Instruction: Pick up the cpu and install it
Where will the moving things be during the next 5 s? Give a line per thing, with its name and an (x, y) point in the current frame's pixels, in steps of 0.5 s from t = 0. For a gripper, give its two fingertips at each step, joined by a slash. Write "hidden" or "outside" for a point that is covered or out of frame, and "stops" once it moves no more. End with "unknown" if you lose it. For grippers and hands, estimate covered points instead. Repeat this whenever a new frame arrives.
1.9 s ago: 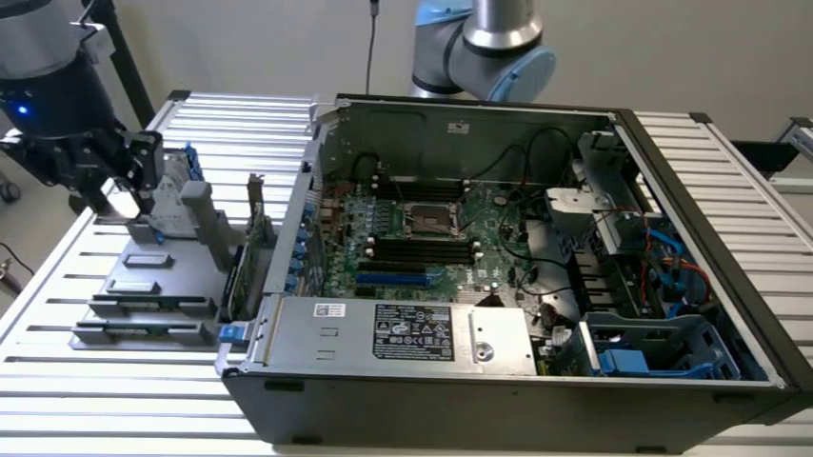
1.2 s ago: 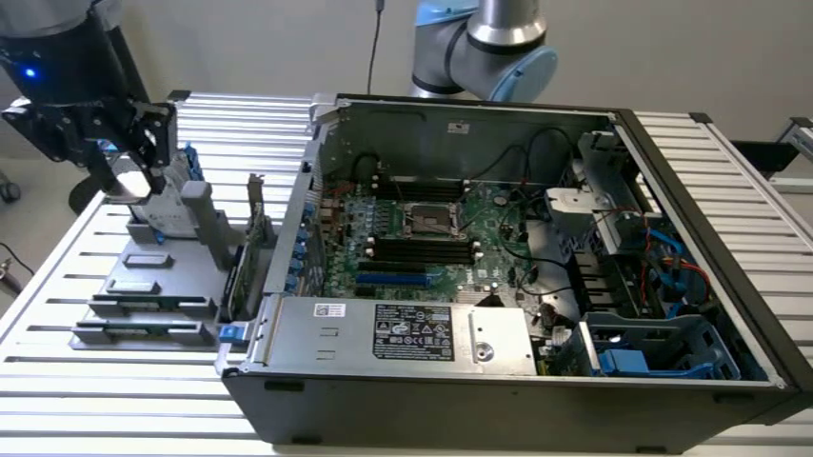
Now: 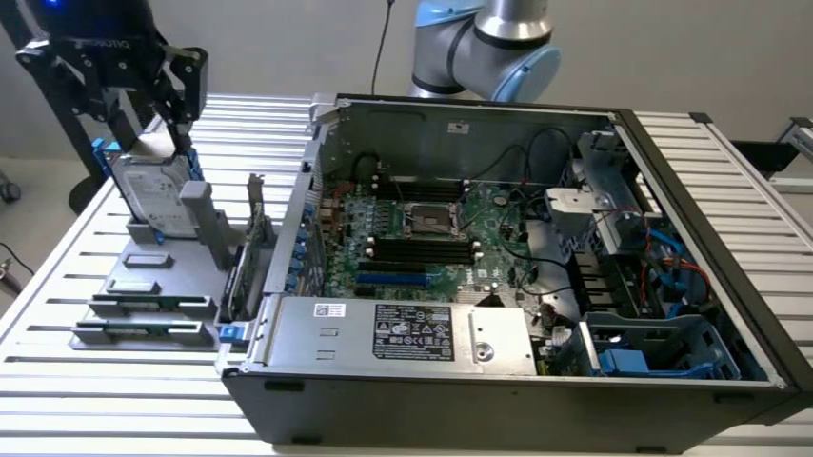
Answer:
silver square CPU: (155, 145) (168, 140) (186, 137) (211, 137) (236, 136) (260, 134) (285, 132) (309, 132) (333, 132) (356, 132) (373, 133)
gripper: (185, 151)/(138, 149) (197, 142)/(150, 141) (217, 141)/(170, 139) (241, 141)/(194, 139) (264, 140)/(218, 139) (288, 139)/(242, 138) (312, 134)/(266, 133) (335, 134)/(290, 132) (358, 136)/(314, 135) (378, 137)/(337, 135) (397, 137)/(357, 136)

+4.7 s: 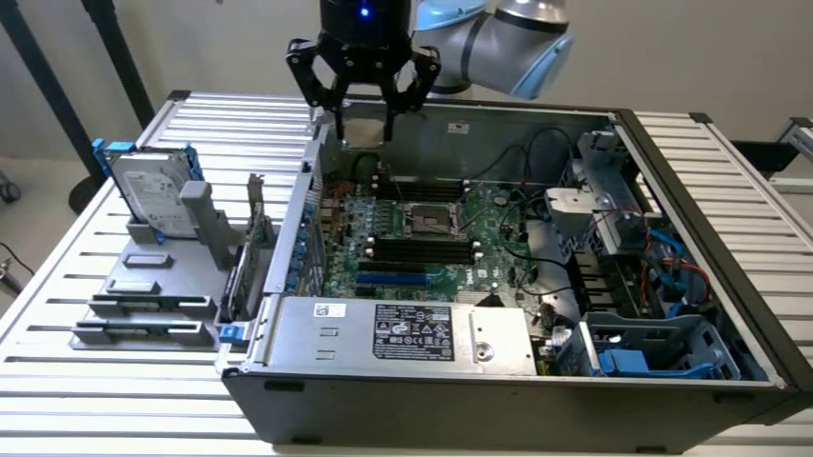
silver square CPU: (363, 133) (380, 133) (393, 131) (399, 128) (407, 126) (417, 129) (424, 135) (433, 141) stops
gripper: (386, 137)/(345, 135) (404, 137)/(364, 136) (412, 135)/(374, 134) (417, 132)/(381, 130) (425, 131)/(389, 129) (435, 134)/(400, 132) (442, 140)/(408, 138) (451, 146)/(417, 144) stops

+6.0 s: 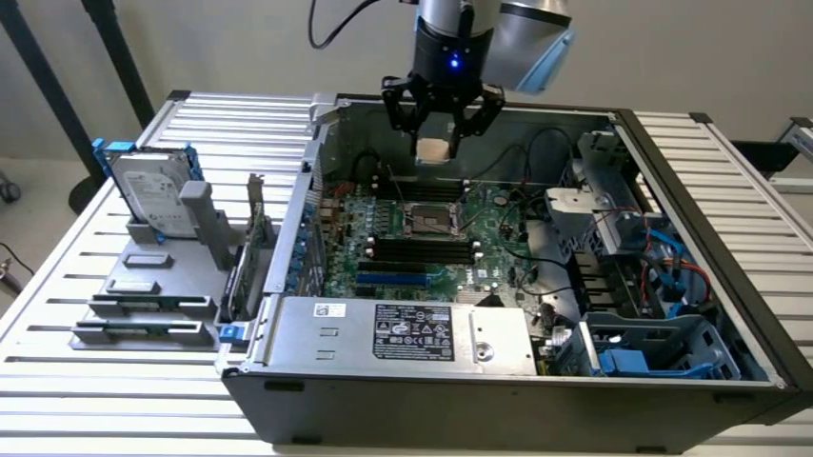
silver square CPU: (432, 151) (433, 153) (434, 155) (435, 156) (436, 158) (437, 160) (438, 161) (438, 164) (439, 166) stops
gripper: (450, 156)/(415, 154) (451, 158)/(417, 154) (452, 161)/(419, 155) (454, 163)/(421, 156) (455, 166)/(422, 157) (456, 169)/(424, 158) (456, 171)/(427, 159) (457, 174)/(429, 160) (457, 177)/(431, 162) stops

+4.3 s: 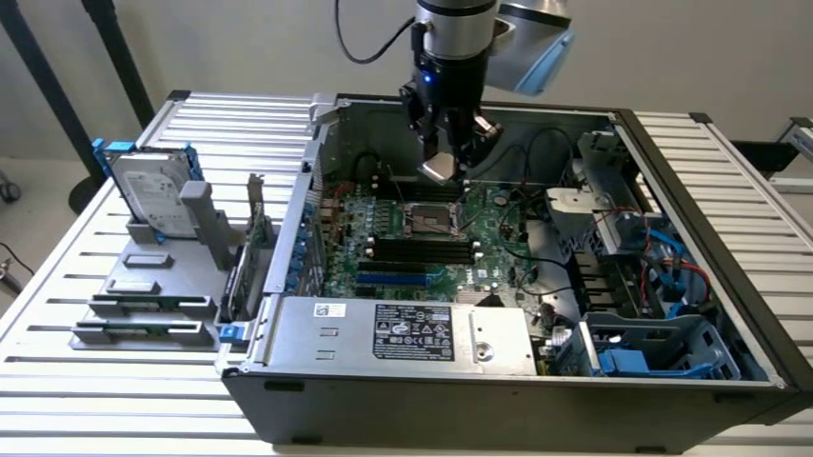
silver square CPU: (440, 168) (440, 170) (441, 173) (441, 175) (442, 177) (442, 179) (441, 180) (440, 180) (438, 181) stops
gripper: (458, 179)/(432, 163) (458, 182)/(434, 164) (458, 185)/(437, 166) (458, 187)/(439, 168) (457, 190)/(441, 170) (456, 193)/(443, 171) (455, 195)/(445, 173) (450, 197)/(442, 174) (443, 197)/(437, 175) (440, 198)/(436, 176) (439, 203)/(436, 180)

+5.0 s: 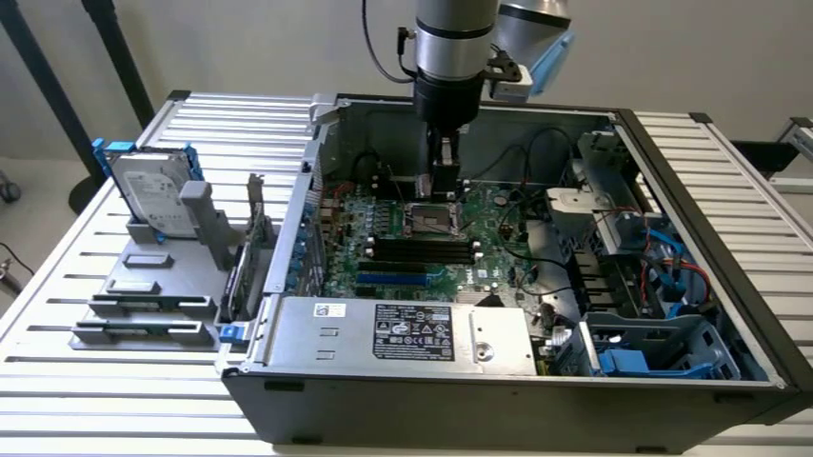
silver square CPU: (436, 185) (435, 190) (434, 194) (433, 197) (433, 199) (433, 199) (433, 200) (433, 201) stops
gripper: (439, 203)/(436, 180) (438, 208)/(436, 185) (437, 212)/(435, 189) (436, 216)/(435, 193) (436, 218)/(434, 195) (436, 218)/(434, 195) (436, 218)/(434, 195) (436, 219)/(434, 196) stops

